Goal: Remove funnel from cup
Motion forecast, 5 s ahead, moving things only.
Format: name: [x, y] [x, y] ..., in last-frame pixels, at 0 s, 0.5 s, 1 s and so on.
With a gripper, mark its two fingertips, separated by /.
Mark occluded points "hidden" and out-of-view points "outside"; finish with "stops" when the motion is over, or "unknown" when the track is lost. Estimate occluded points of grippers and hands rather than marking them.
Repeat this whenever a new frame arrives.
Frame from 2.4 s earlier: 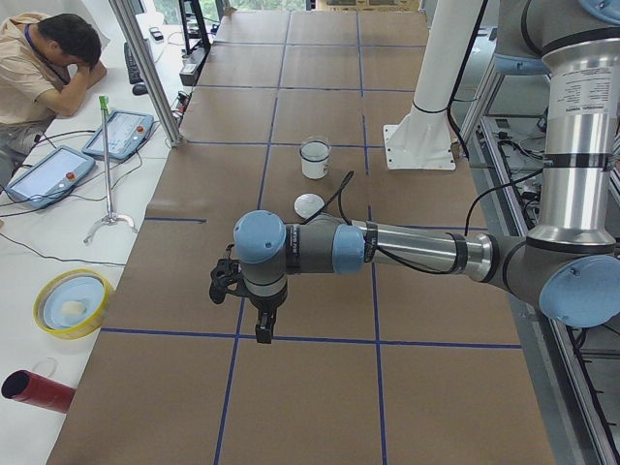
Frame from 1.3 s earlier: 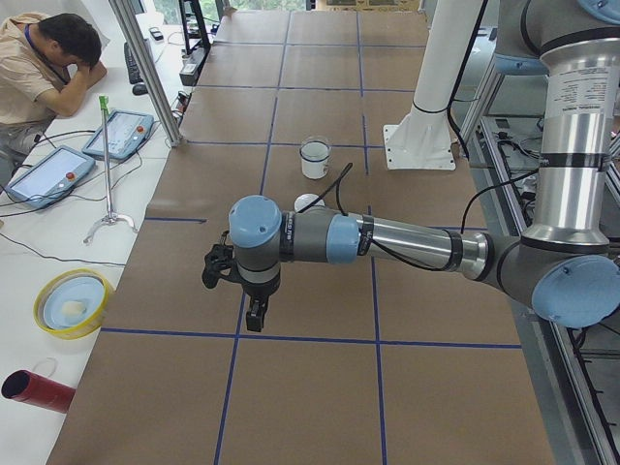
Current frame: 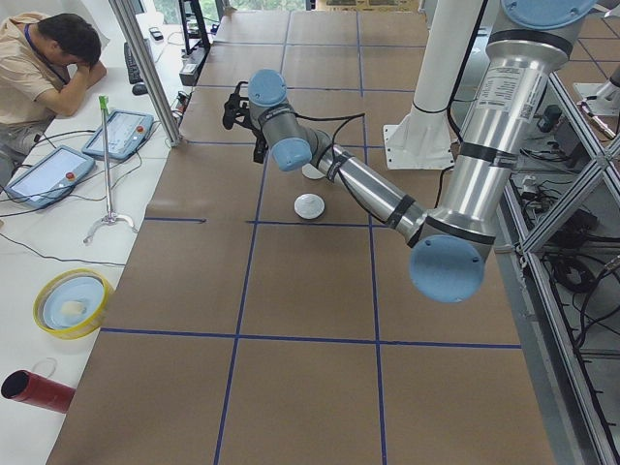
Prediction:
clear glass funnel: hidden hidden [315, 149] [315, 149] [315, 149] [314, 150] [314, 144] [315, 127] [285, 109] [256, 113] [239, 144]
robot's left gripper: [255, 165]/[265, 137] [286, 130]/[286, 106] [304, 127]/[300, 110] [312, 140]/[307, 125] [312, 142]/[309, 134] [312, 145]/[309, 137] [312, 141]/[312, 140] [316, 122]/[316, 121] [285, 99]/[284, 99] [241, 101]/[241, 100] [203, 146]/[203, 145]

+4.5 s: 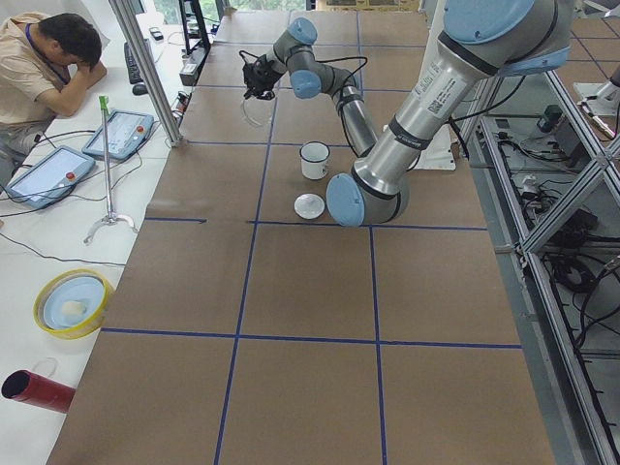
clear glass funnel: [257, 111] [240, 142] [224, 172] [213, 193] stops
robot's left gripper: [244, 100]/[243, 99] [205, 142]/[204, 141] [200, 178]/[200, 177] [207, 179]/[205, 177] [218, 167]/[205, 147] [250, 170]/[244, 146] [274, 180]/[275, 157] [287, 184]/[291, 163] [301, 198]/[303, 179] [306, 202]/[309, 184] [305, 206]/[308, 188]

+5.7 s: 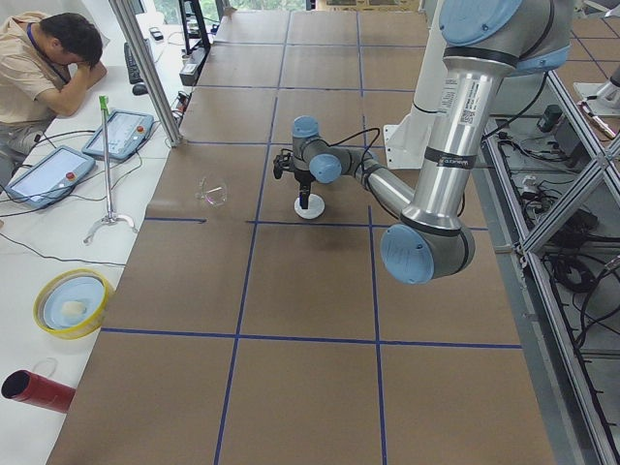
white round lid: [309, 205] [309, 204] [309, 202] [309, 197] [311, 158] [311, 140] [312, 139] [314, 144] [316, 147] stops
robot's left gripper: [305, 208]/[308, 190] [306, 204]/[307, 197] [305, 201]/[306, 194] [306, 191]/[307, 185] [307, 161]/[308, 154] [308, 135]/[308, 129] [310, 138]/[309, 132] [313, 142]/[313, 137] [314, 144]/[314, 139] stops

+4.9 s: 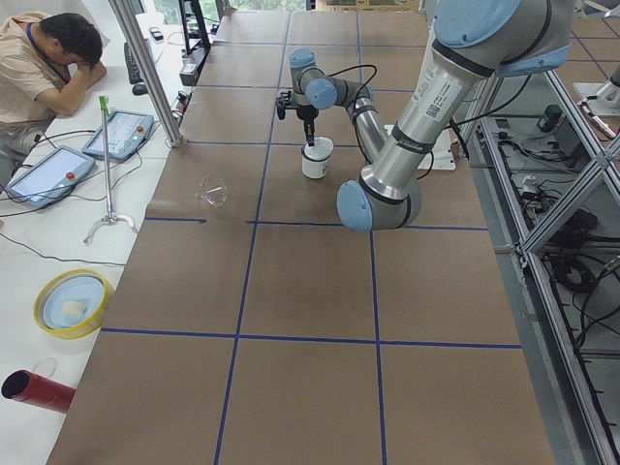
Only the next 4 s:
robot's left gripper: [312, 147]/[312, 142] [310, 146]/[309, 138] [286, 151]/[290, 134] [244, 200]/[258, 180] [259, 294]/[271, 264] [273, 351]/[284, 316] [275, 359]/[285, 323] [274, 356]/[281, 320] [267, 351]/[274, 314]

